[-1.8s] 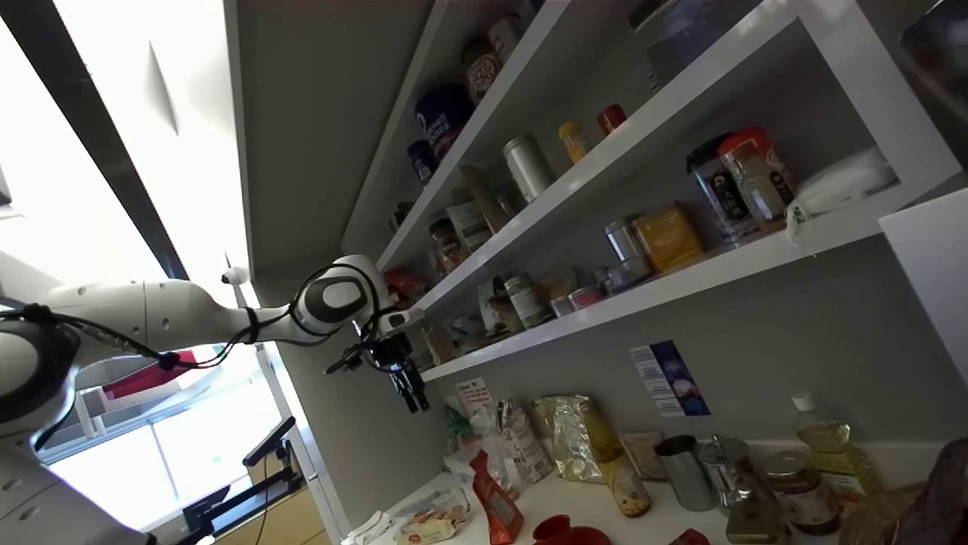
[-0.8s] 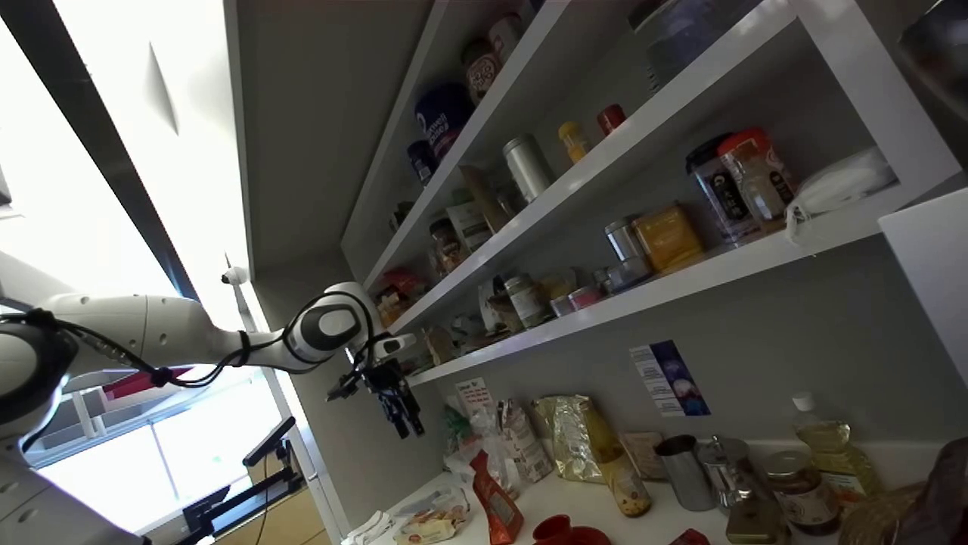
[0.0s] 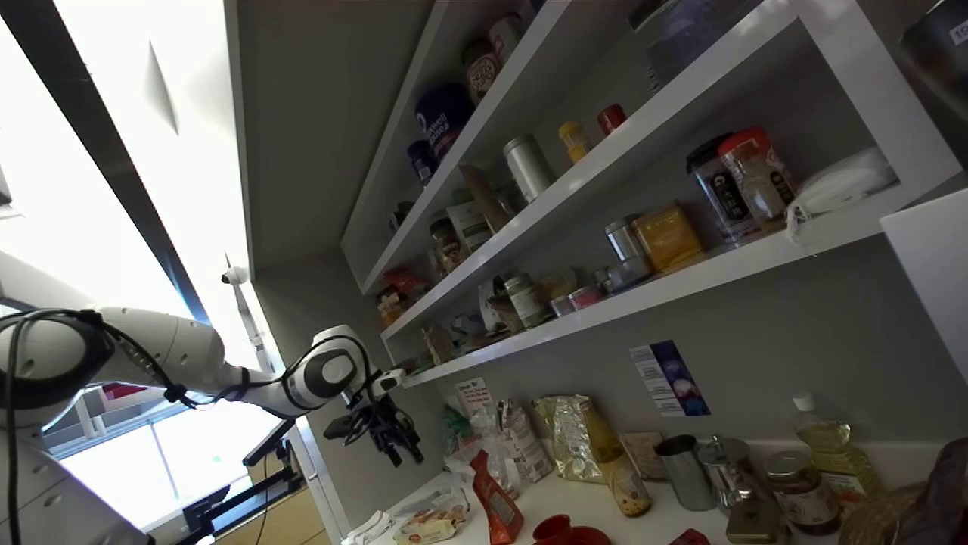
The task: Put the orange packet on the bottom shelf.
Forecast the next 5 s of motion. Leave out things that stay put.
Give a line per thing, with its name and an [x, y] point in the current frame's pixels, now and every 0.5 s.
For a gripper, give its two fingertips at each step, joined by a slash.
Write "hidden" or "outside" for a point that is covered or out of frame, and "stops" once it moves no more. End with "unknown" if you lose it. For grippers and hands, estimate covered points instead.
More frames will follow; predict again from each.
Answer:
orange coffee packet: [496, 501] [496, 501] [496, 501] [496, 501] [496, 501] [496, 501] [496, 501] [499, 498] [505, 492] [502, 483] [477, 460]
gripper: [422, 463]/[401, 465] [449, 486]/[427, 484] [471, 490]/[448, 486] [487, 478]/[463, 477] [487, 478]/[462, 476] [495, 491]/[469, 491] [494, 491]/[467, 493] [501, 481]/[483, 484] [499, 479]/[497, 479] [500, 472]/[499, 472] [473, 448]/[472, 448]

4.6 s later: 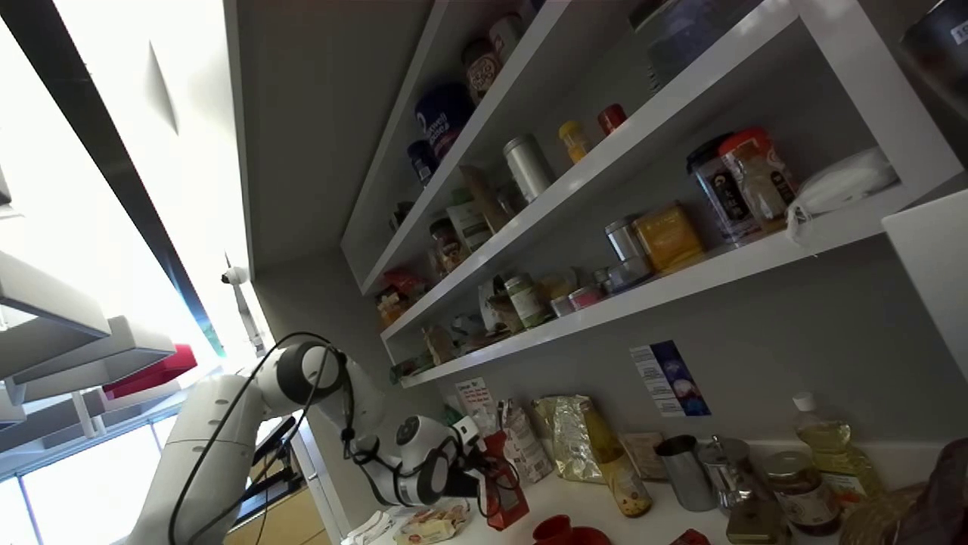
orange coffee packet: [501, 481] [471, 454] [482, 416] [497, 377] [522, 338] [550, 301] [571, 269] [589, 239] [604, 221] [612, 222] [620, 223]
gripper: [496, 468]/[496, 468] [468, 442]/[468, 442] [473, 404]/[473, 404] [495, 367]/[495, 367] [522, 324]/[522, 324] [551, 284]/[551, 284] [572, 248]/[572, 248] [585, 203]/[585, 203] [611, 213]/[611, 213] [619, 210]/[618, 210] [620, 209]/[620, 209]

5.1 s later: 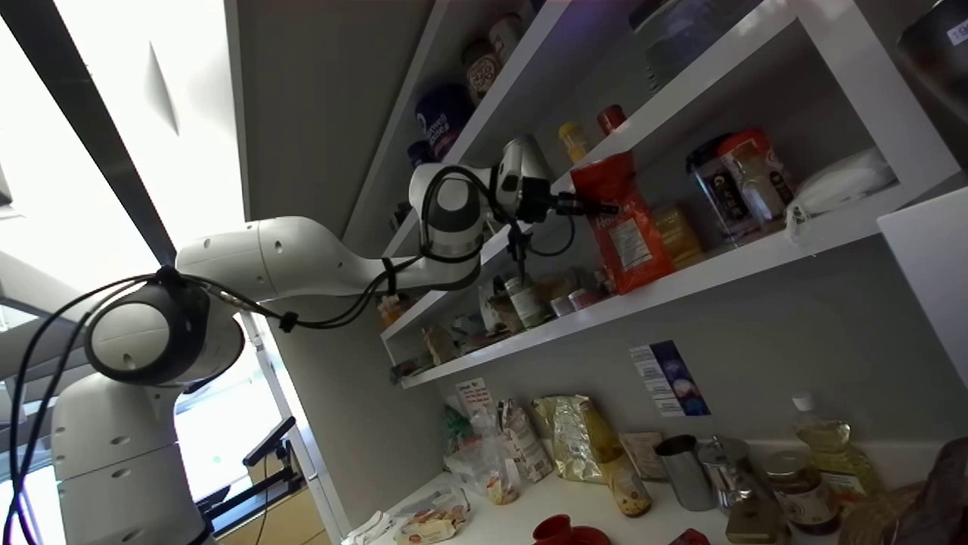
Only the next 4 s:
orange coffee packet: [622, 223] [633, 218] [647, 212] stops
gripper: [621, 209]/[621, 209] [632, 207]/[632, 207] [644, 199]/[644, 199] [652, 199]/[639, 205] [630, 207]/[609, 217] [585, 195]/[570, 210] [551, 227]/[539, 239] [510, 325]/[498, 331] [474, 377]/[464, 373]

